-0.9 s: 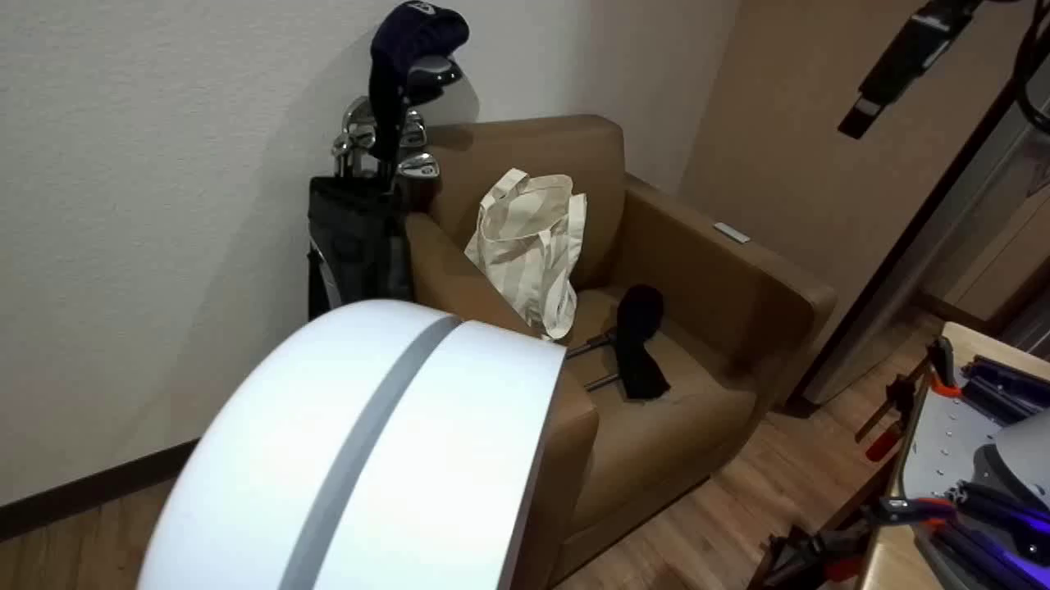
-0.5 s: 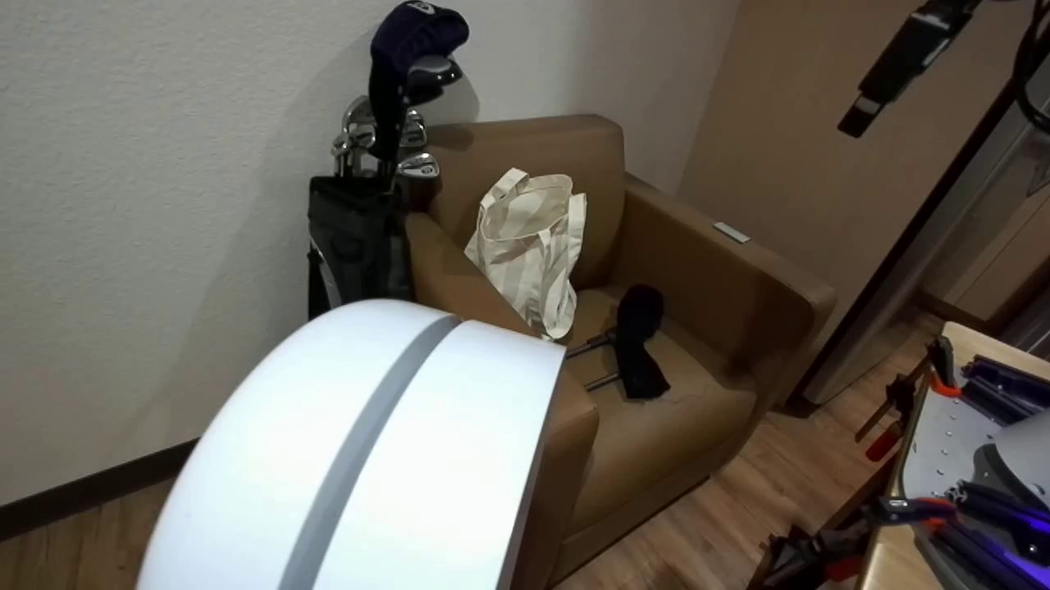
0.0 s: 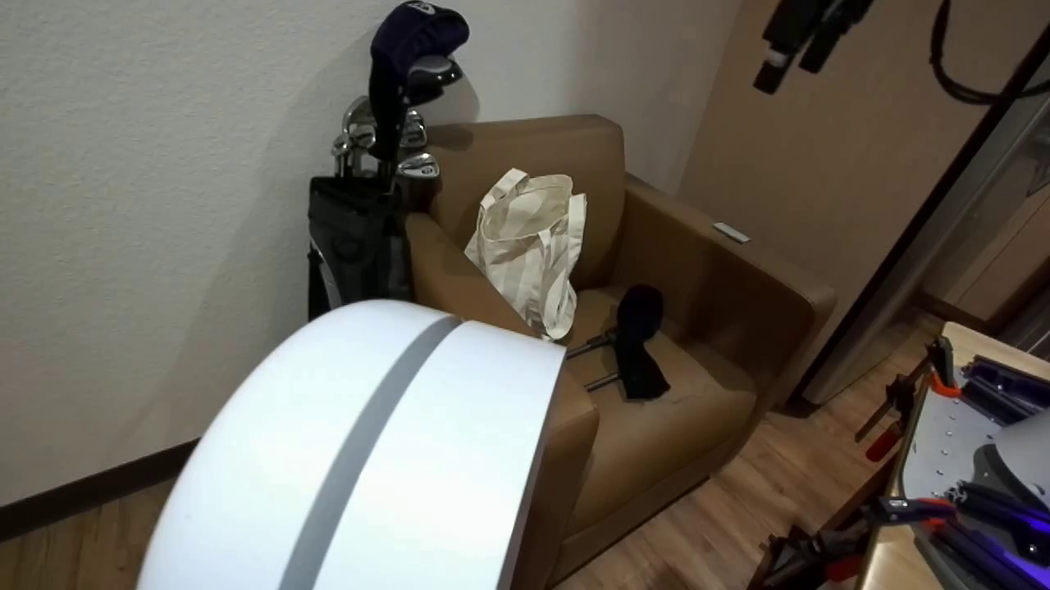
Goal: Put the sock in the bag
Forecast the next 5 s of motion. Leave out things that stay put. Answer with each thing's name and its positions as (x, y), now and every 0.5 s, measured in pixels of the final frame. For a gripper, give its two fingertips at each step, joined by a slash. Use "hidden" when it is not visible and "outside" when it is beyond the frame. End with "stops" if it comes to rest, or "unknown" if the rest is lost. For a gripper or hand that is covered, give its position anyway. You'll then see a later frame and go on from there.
gripper: (807, 69)/(765, 87) (700, 118)/(644, 119) (676, 192)/(627, 185) (668, 211)/(621, 200) (691, 246)/(645, 239) (695, 284)/(653, 275) (690, 301)/(649, 292) (683, 306)/(643, 298) (668, 323)/(630, 315) (647, 325)/(619, 317) (638, 316)/(627, 314)

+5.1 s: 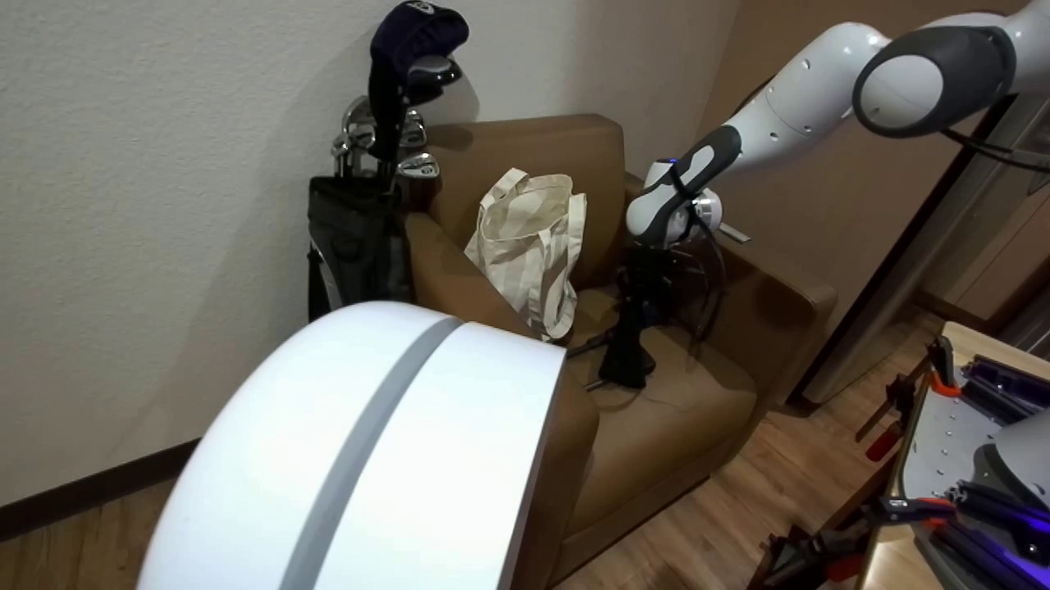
black sock: (632, 329) (631, 296) (629, 262) (626, 227) (598, 173) (570, 118) (541, 159) (540, 196) (536, 234) hidden hidden
gripper: (640, 311)/(633, 310) (648, 267)/(644, 267) (654, 229)/(650, 229) (634, 200)/(630, 200) (606, 94)/(602, 93) (583, 86)/(579, 84) (550, 142)/(546, 141) (547, 193)/(539, 191) (565, 181)/(538, 174) (613, 148)/(570, 144) (679, 166)/(636, 174)

